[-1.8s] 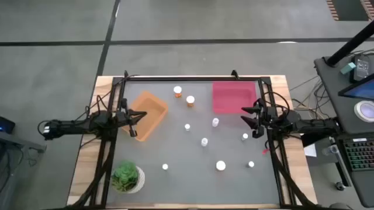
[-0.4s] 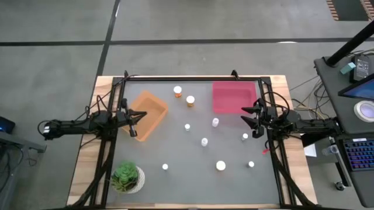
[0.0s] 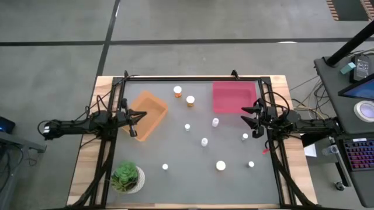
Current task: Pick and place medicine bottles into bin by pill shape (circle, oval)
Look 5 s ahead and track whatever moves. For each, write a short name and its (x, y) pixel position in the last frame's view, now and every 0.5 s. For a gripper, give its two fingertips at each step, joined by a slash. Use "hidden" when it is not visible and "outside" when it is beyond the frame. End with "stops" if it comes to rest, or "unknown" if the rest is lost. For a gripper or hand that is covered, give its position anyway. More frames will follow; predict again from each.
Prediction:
robot's left gripper: (147, 114)/(147, 114) (147, 114)/(147, 114) (147, 114)/(147, 114) (147, 114)/(147, 114) (131, 98)/(131, 98) (128, 96)/(128, 96) (132, 97)/(132, 97) stops
robot's right gripper: (238, 118)/(239, 111) (238, 118)/(239, 111) (238, 118)/(239, 111) (240, 116)/(239, 111) (240, 116)/(239, 110) (245, 101)/(247, 96) (226, 101)/(230, 94) (205, 102)/(209, 95) (189, 106)/(192, 99) (186, 122)/(186, 115) (186, 125)/(186, 116)

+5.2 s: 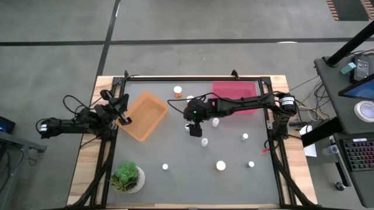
robot's right gripper: (186, 126)/(186, 116) (186, 127)/(186, 118) (183, 119)/(185, 110) (186, 95)/(192, 90) (185, 98)/(193, 91) (186, 100)/(194, 94) (186, 101)/(193, 95) (187, 101)/(192, 96) (191, 96)/(197, 91) (213, 92)/(220, 87) (221, 87)/(227, 85)

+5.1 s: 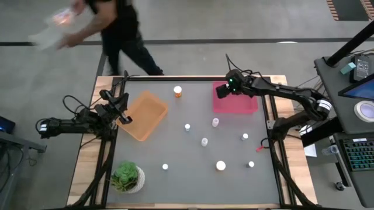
robot's left gripper: (132, 95)/(132, 95) (131, 95)/(132, 95) (132, 95)/(132, 95) (132, 96)/(132, 96) (138, 101)/(138, 101) (149, 97)/(149, 97) (178, 99)/(178, 100) (191, 110)/(191, 110) (190, 126)/(190, 127) (188, 124)/(189, 131) (189, 123)/(190, 130)
robot's right gripper: (221, 88)/(228, 85) (219, 88)/(226, 86) (220, 85)/(228, 82) (220, 94)/(226, 88) (225, 105)/(228, 95) (239, 111)/(240, 99) (245, 111)/(247, 98) stops

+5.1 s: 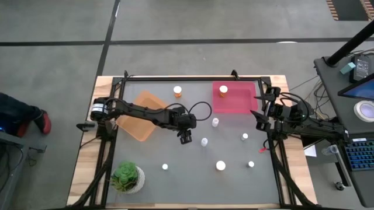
robot's left gripper: (189, 124)/(190, 130) (188, 125)/(189, 130) (186, 123)/(187, 127) (168, 101)/(170, 104) (145, 96)/(148, 97) (145, 97)/(148, 99) (145, 99)/(148, 100) stops

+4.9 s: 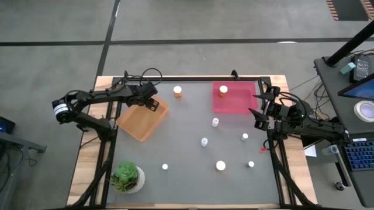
robot's left gripper: (144, 97)/(150, 101) (144, 95)/(150, 99) (162, 90)/(167, 97) (175, 98)/(177, 107) (168, 93)/(172, 101) (159, 90)/(164, 99) (153, 89)/(158, 97) stops
robot's right gripper: (243, 109)/(246, 97) (243, 109)/(246, 97) (241, 106)/(244, 95) (232, 105)/(235, 95) (216, 104)/(219, 94) (196, 91)/(200, 83) (182, 90)/(184, 81) (178, 89)/(179, 81) (177, 91)/(177, 81) (177, 94)/(178, 84) (177, 92)/(178, 86)

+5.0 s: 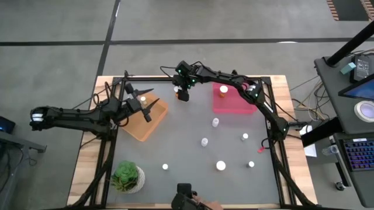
amber pill bottle with white cap: (178, 92) (178, 91) (189, 88) (214, 83) (238, 84) hidden hidden (241, 90) (241, 90) hidden (241, 90)
robot's right gripper: (177, 92)/(178, 86) (177, 90)/(178, 84) (186, 89)/(189, 83) (213, 82)/(218, 78) (236, 82)/(242, 80) (237, 86)/(244, 84) (237, 88)/(244, 86) (236, 88)/(245, 85) (235, 85)/(244, 83) (228, 94)/(236, 89) (223, 103)/(228, 96)

